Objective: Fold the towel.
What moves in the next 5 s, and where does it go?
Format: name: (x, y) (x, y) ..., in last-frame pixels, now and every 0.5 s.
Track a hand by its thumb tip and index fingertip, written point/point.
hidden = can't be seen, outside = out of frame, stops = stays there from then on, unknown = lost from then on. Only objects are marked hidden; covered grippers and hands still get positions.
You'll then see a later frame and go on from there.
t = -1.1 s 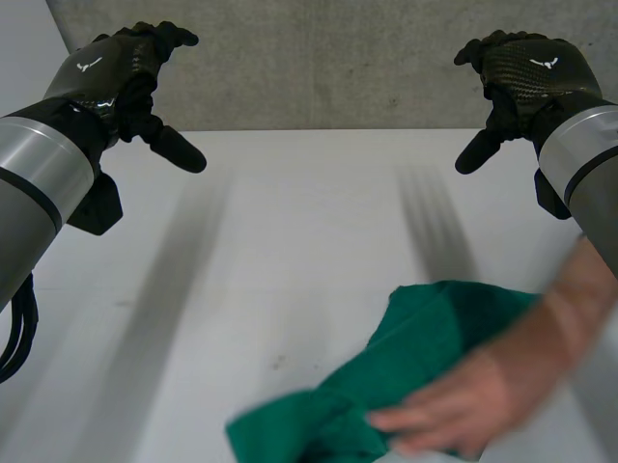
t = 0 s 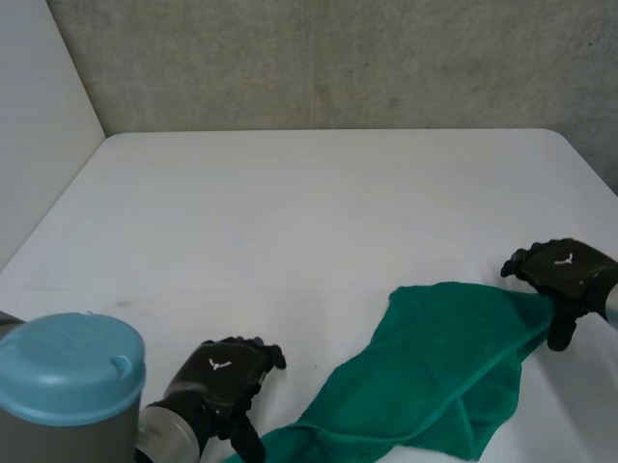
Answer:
green towel: (417, 380) (428, 357) (451, 295) (461, 273) (471, 254) (377, 246) (360, 60) (335, 226) (328, 246) (336, 252) (345, 258)
left robot hand: (257, 461)/(283, 366) (249, 383)/(262, 318) (232, 241)/(234, 144) (271, 271)/(278, 200) (313, 308)/(326, 265) (235, 269)/(246, 239) outside (190, 269)/(200, 224) (163, 284)/(180, 218) (133, 279)/(151, 231) (104, 274)/(122, 245)
right robot hand: (555, 346)/(503, 274) (532, 261)/(514, 228) (518, 124)/(506, 90) outside outside (546, 214)/(525, 188) outside (491, 262)/(476, 224) (491, 279)/(473, 240) (524, 292)/(493, 250) (559, 304)/(513, 260)

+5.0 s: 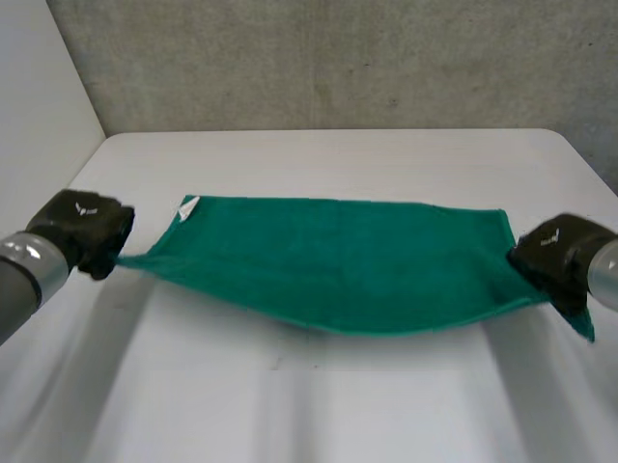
green towel: (346, 258) (353, 262) (353, 244) (376, 247) (399, 250) (401, 253) (337, 257) (338, 259) (331, 263) (320, 264) (310, 266)
left robot hand: (102, 274)/(121, 246) (148, 246)/(159, 214) (192, 206)/(205, 172) (192, 226)/(203, 174) (193, 245)/(201, 176) (192, 261)/(199, 178) (209, 260)/(218, 176) (285, 259)/(303, 175) (256, 310)/(273, 227) (257, 276)/(270, 188) (258, 242)/(267, 150)
right robot hand: (560, 305)/(514, 260) (528, 265)/(503, 234) (503, 214)/(490, 185) (544, 215)/(533, 185) (585, 216)/(576, 184) (548, 228)/(536, 197) (297, 278)/(270, 245) (409, 271)/(389, 210) (383, 227)/(356, 183) (383, 217)/(362, 159) (383, 207)/(367, 135)

